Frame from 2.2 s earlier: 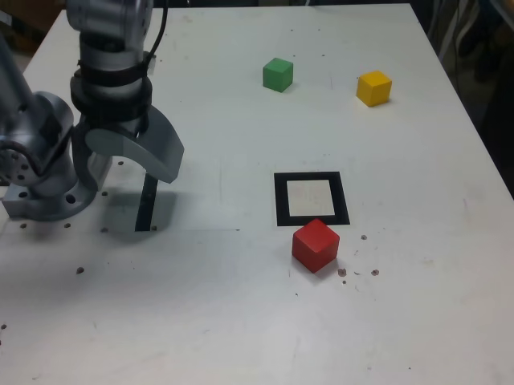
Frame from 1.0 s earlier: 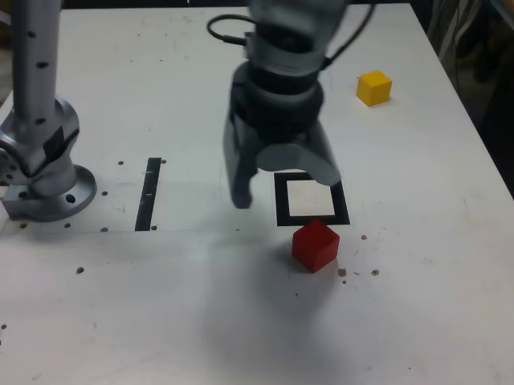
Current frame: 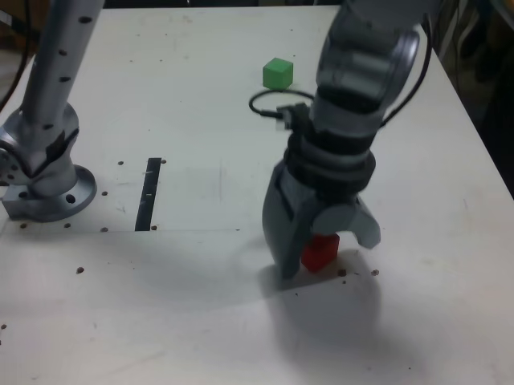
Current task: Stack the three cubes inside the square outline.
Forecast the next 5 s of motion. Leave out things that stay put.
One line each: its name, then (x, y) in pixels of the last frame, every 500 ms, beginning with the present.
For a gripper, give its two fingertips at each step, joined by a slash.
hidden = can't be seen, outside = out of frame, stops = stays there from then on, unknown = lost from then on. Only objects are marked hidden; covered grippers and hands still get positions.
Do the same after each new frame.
red cube: (316, 245) (317, 247) (329, 249) (331, 224) (311, 190) (313, 194) stops
gripper: (350, 261)/(284, 266) (332, 259)/(290, 263) (327, 266)/(306, 268) (329, 226)/(316, 227) (301, 196)/(289, 195) (314, 209)/(301, 207) (348, 212)/(301, 205) (358, 202)/(292, 191) (375, 97)/(306, 89) (390, 55)/(330, 40) (397, 89)/(348, 64)

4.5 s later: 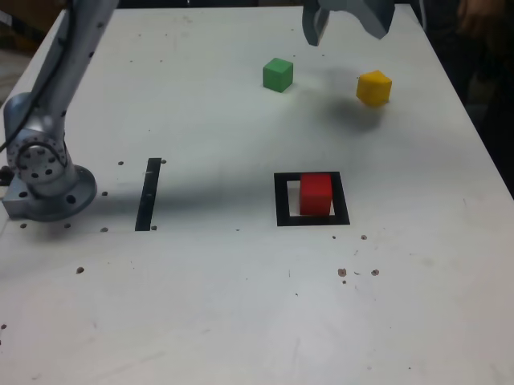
yellow cube: (374, 88) (374, 88) (374, 88) (371, 89) (366, 88) (355, 87) (333, 93) (319, 110) (310, 142) (311, 159) (317, 166)
gripper: (390, 55)/(330, 40) (397, 89)/(348, 64) (397, 107)/(355, 82) (385, 104)/(361, 89) (376, 103)/(363, 95) (364, 72)/(355, 66) (328, 118)/(316, 111) (320, 125)/(307, 124) (313, 162)/(299, 160) (310, 177)/(295, 174) (321, 181)/(303, 179)

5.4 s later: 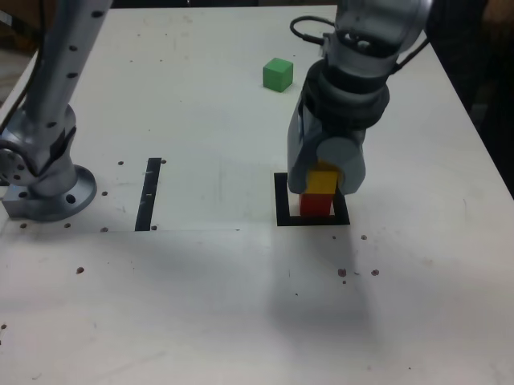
gripper: (328, 190)/(308, 188) (324, 186)/(302, 182) (330, 191)/(307, 188) (328, 191)/(302, 187) (338, 192)/(303, 187) (372, 194)/(300, 184) (327, 111)/(254, 100) (284, 47)/(225, 32) (294, 94)/(249, 63) (294, 96)/(261, 75) (283, 91)/(268, 83)

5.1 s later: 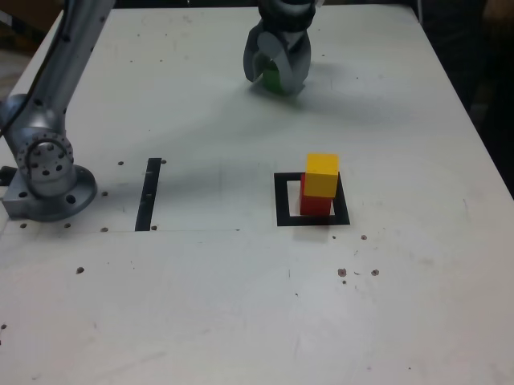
green cube: (277, 77) (293, 78) (309, 78) (318, 89) (317, 117) (316, 144) (321, 152) stops
gripper: (280, 91)/(268, 85) (278, 83)/(277, 83) (296, 57)/(294, 57) (304, 140)/(302, 139) (298, 166)/(296, 166) (301, 164)/(298, 163) (310, 173)/(303, 172) (344, 183)/(301, 176) (375, 174)/(299, 160) (329, 124)/(247, 112) (197, 127)/(116, 111)

